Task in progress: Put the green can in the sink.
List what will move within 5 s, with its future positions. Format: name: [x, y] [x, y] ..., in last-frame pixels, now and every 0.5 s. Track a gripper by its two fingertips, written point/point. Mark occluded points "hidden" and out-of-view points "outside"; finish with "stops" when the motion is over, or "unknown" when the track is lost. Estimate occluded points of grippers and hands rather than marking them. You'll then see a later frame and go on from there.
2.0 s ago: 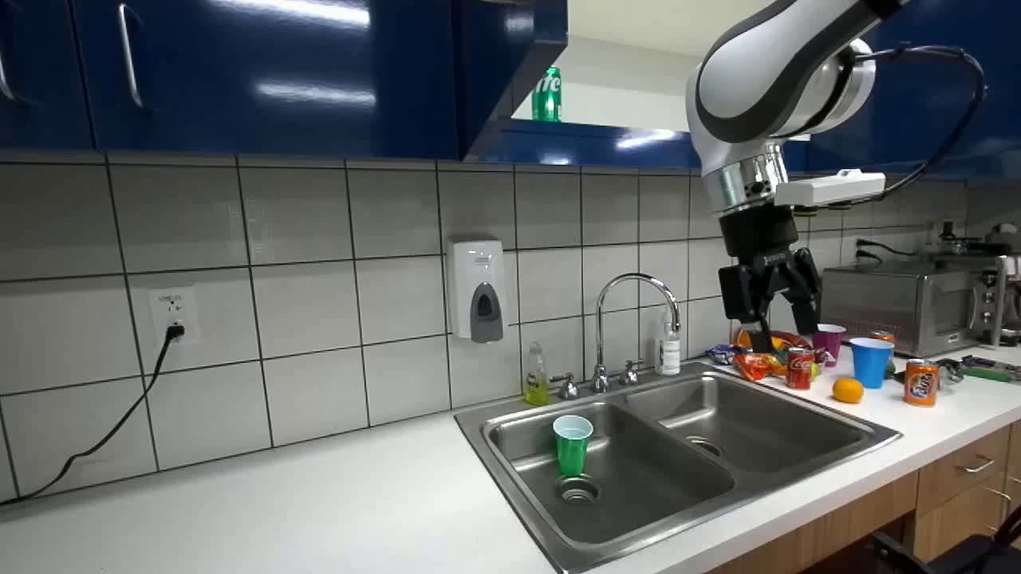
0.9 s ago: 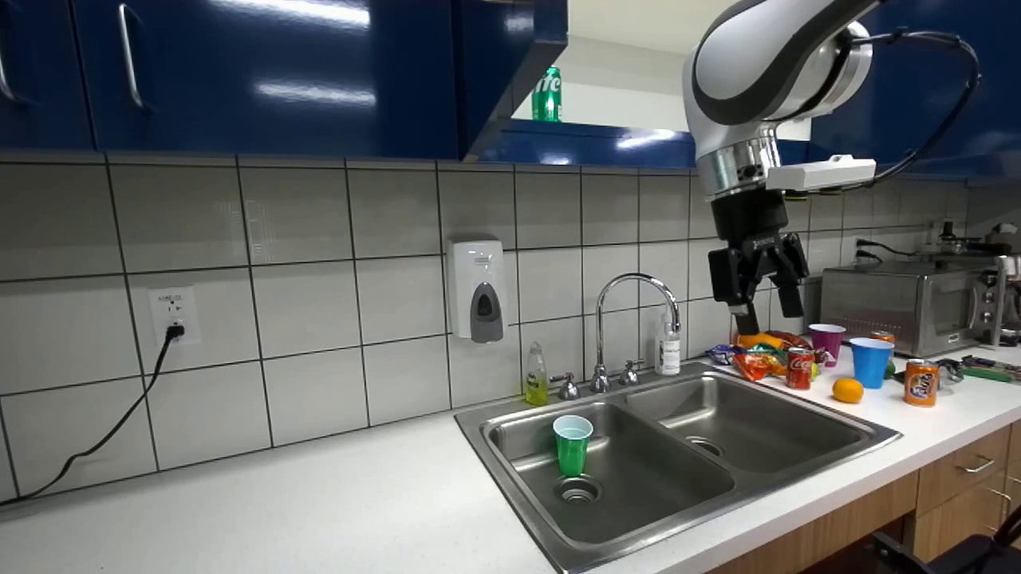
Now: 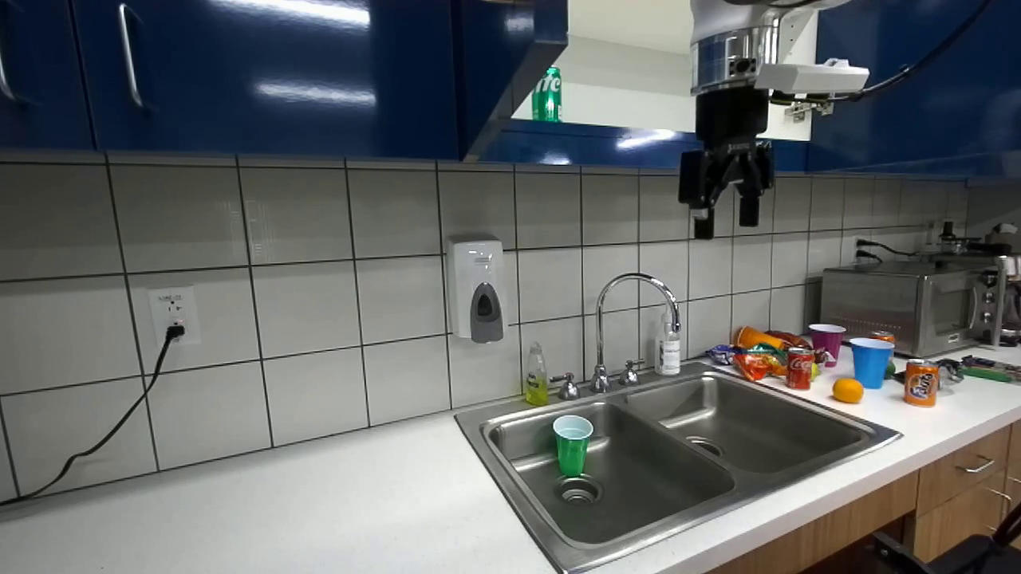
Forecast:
gripper: [745, 226]/[706, 238] [723, 172]/[683, 181] [701, 129]/[660, 135] [675, 95]/[634, 98] [656, 73]/[615, 75] [641, 66]/[599, 66] [624, 73]/[584, 74] [613, 83]/[574, 86] [598, 88]/[560, 91] [592, 95]/[554, 98] [586, 92]/[549, 95]

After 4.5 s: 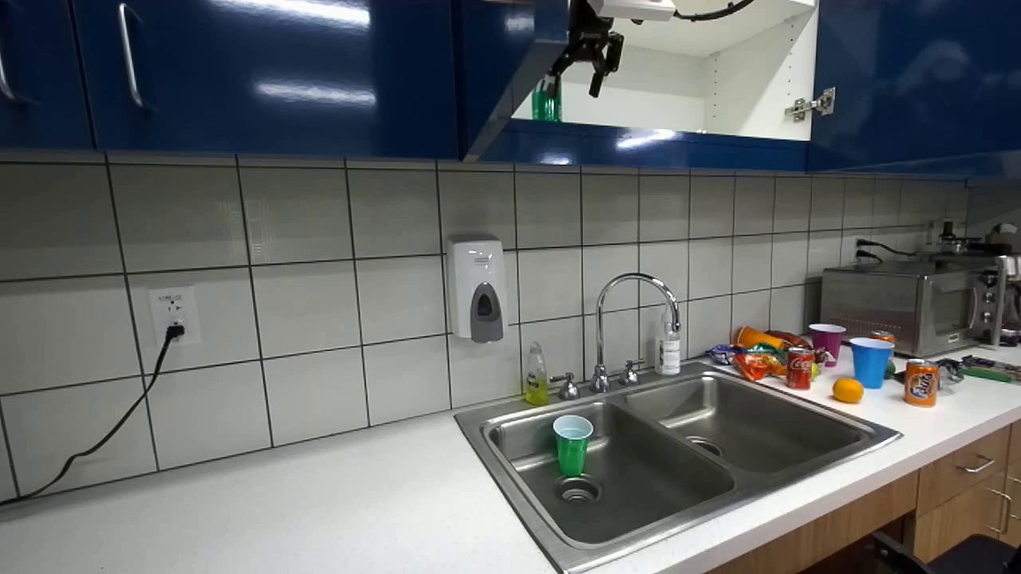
green Sprite can: [546, 97] [546, 97] [546, 97] [546, 97] [546, 97] [546, 97] [546, 97] [547, 97] [552, 96] [559, 90] [566, 84]
gripper: [592, 95]/[555, 98] [587, 93]/[550, 96] [583, 94]/[546, 97] [576, 98]/[539, 102] [571, 99]/[535, 103] [568, 99]/[532, 103] [565, 101]/[534, 105] [561, 104]/[537, 107] [566, 104]/[542, 107] [579, 104]/[555, 107] [584, 91]/[559, 94]

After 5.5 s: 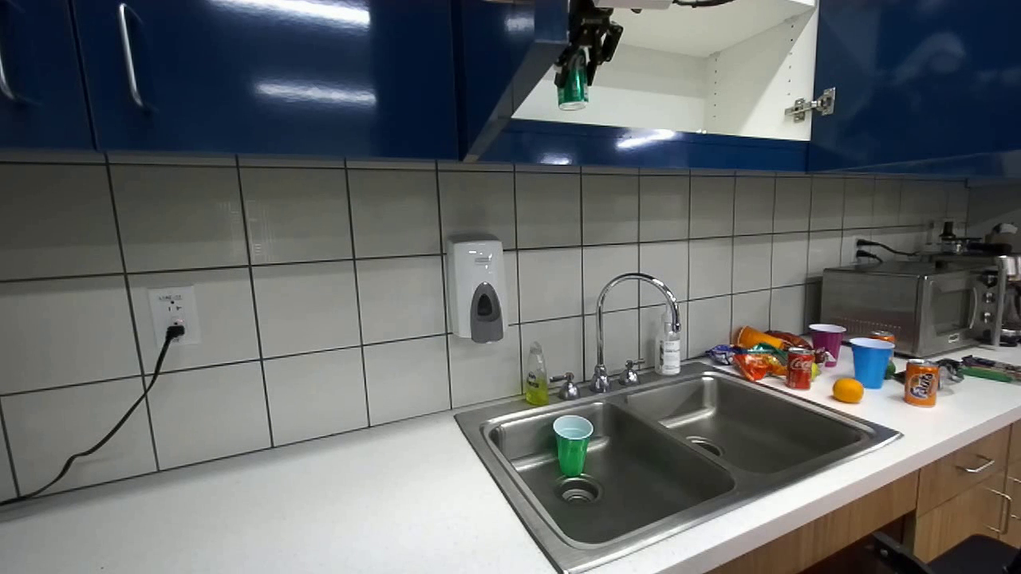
green Sprite can: [571, 78] [573, 74] [579, 69] [594, 63] [616, 87] [638, 113] [660, 164] [675, 217] [694, 269] [691, 313] [680, 352]
gripper: [587, 83]/[562, 86] [587, 79]/[562, 82] [594, 74]/[568, 76] [610, 68]/[583, 70] [631, 75]/[603, 78] [655, 113]/[626, 117] [677, 167]/[649, 174] [690, 217]/[662, 225] [711, 269]/[683, 278] [708, 313]/[682, 323] [691, 348]/[667, 360]

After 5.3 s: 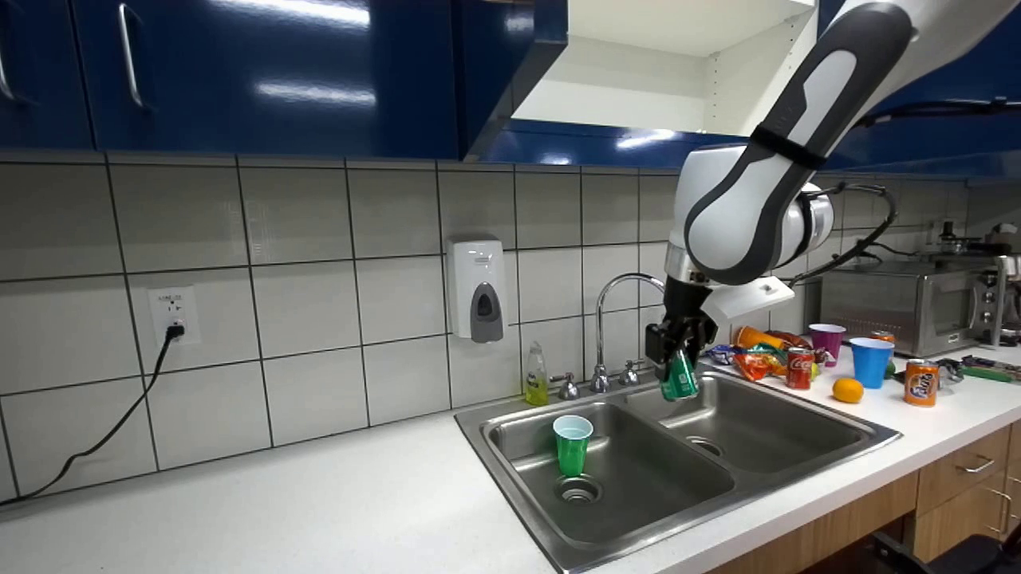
green Sprite can: [675, 371] [674, 390] [673, 394] [673, 394] [673, 394] [673, 394] [673, 394] [673, 397] [668, 405] [659, 416] [650, 427]
gripper: [686, 366]/[663, 378] [684, 388]/[662, 401] [683, 387]/[661, 400] [683, 387]/[661, 400] [683, 387]/[661, 400] [683, 387]/[661, 400] [683, 387]/[661, 400] [683, 387]/[661, 400] [677, 394]/[655, 407] [668, 415]/[646, 427] [661, 421]/[639, 433]

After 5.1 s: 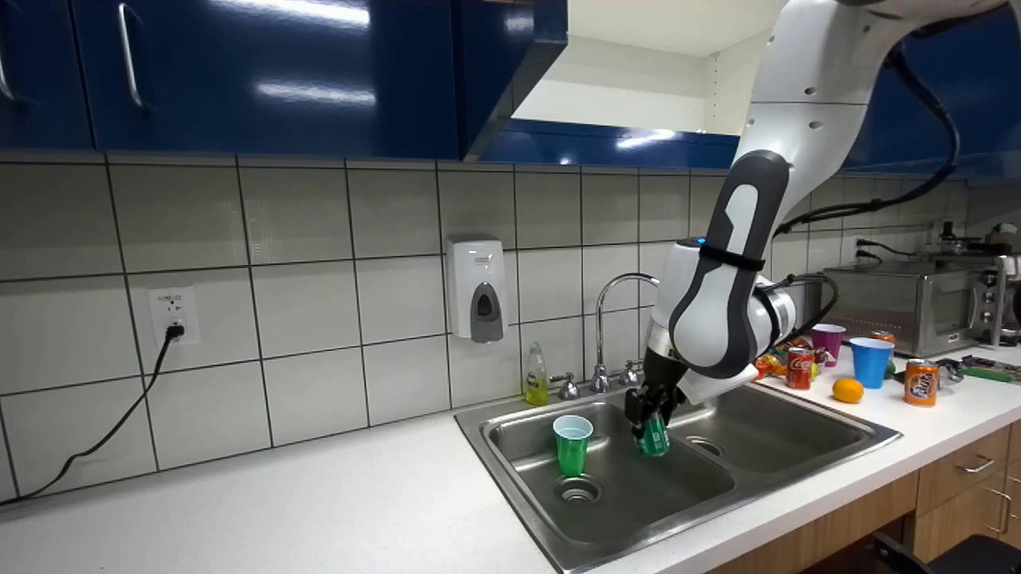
green Sprite can: [649, 429] [636, 456] [623, 479] [608, 493] [590, 489] [578, 490] stops
gripper: [660, 423]/[638, 435] [644, 451]/[624, 465] [633, 475]/[613, 490] [618, 487]/[598, 502] [598, 481]/[578, 495] [586, 483]/[567, 497] [584, 488]/[565, 503] [590, 488]/[561, 510] [587, 484]/[558, 506] [582, 466]/[553, 486] [588, 450]/[559, 469]

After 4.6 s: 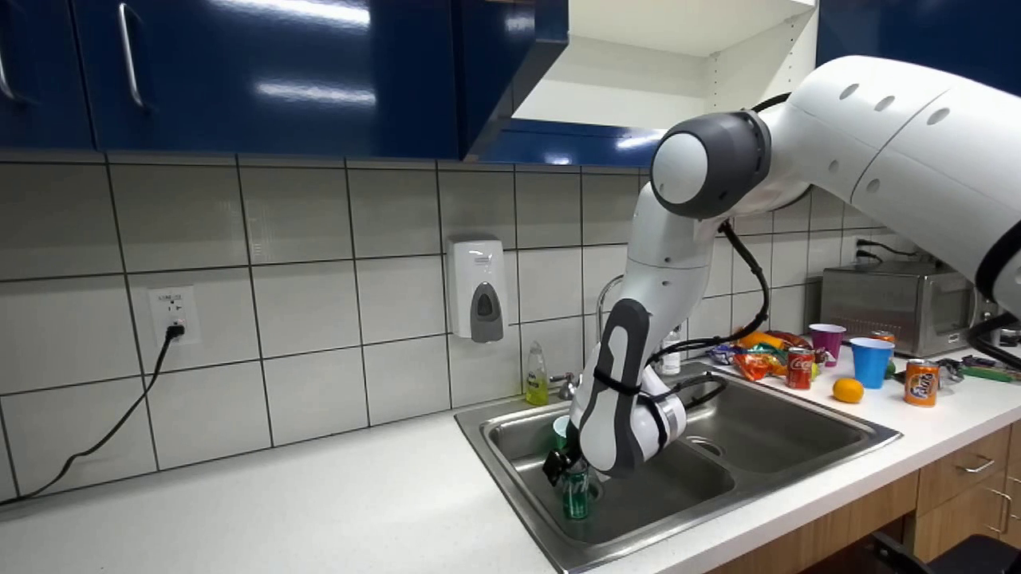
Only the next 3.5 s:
gripper: [583, 463]/[554, 483] [590, 446]/[560, 465] [619, 456]/[586, 475] [659, 492]/[625, 515] [677, 498]/[641, 523] stops

